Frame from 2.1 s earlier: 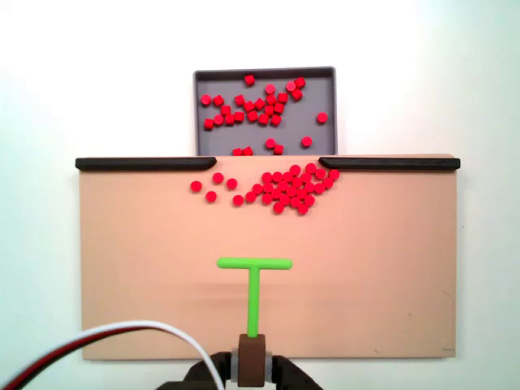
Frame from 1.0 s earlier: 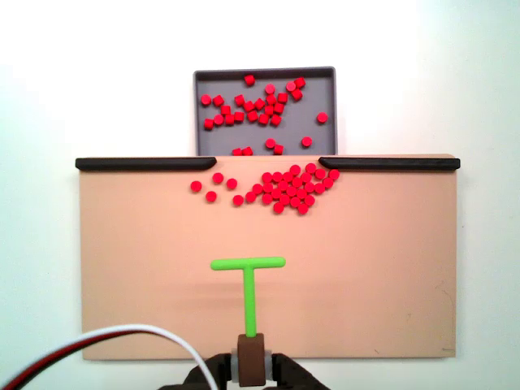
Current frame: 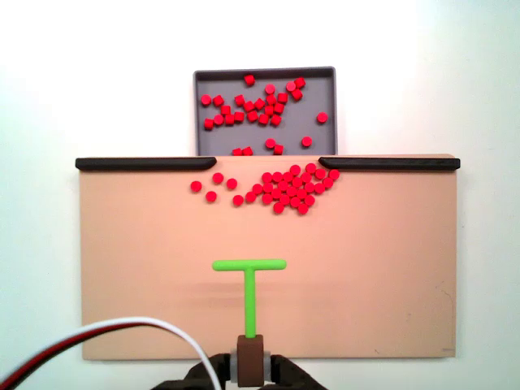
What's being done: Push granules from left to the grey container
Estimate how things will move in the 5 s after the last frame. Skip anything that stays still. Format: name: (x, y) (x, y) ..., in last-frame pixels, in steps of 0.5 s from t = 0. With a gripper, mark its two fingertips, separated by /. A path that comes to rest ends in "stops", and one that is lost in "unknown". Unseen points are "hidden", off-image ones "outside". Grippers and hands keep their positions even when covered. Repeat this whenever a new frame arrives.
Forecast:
green T-shaped pusher: (249, 314) (254, 314) (249, 315) (232, 326) (168, 266) (145, 238) (146, 225) (147, 211) (152, 213) (173, 210) (184, 206)
black robot gripper: (232, 366)/(269, 366) (236, 366)/(271, 366) (223, 365)/(257, 371) (189, 347)/(209, 370) (116, 278)/(128, 305) (92, 245)/(102, 273) (95, 226)/(102, 253) (97, 206)/(102, 234) (104, 205)/(107, 232) (128, 199)/(130, 227) (139, 195)/(142, 223)

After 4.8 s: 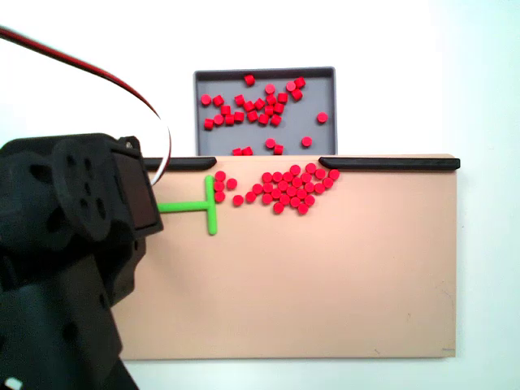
green T-shaped pusher: (182, 207) (186, 204) (194, 198) (199, 194) (208, 190) (218, 186) (228, 183) (228, 183) (195, 190) (178, 221) (227, 348)
pile of red granules: (280, 188) (280, 188) (282, 188) (283, 188) (285, 187) (288, 187) (293, 186) stops
black robot gripper: (136, 197)/(139, 224) (142, 193)/(145, 221) (153, 190)/(157, 217) (159, 188)/(164, 215) (169, 185)/(176, 211) (182, 181)/(189, 207) (194, 180)/(202, 206) (194, 180)/(202, 206) (153, 192)/(163, 219) (119, 202)/(132, 229) outside

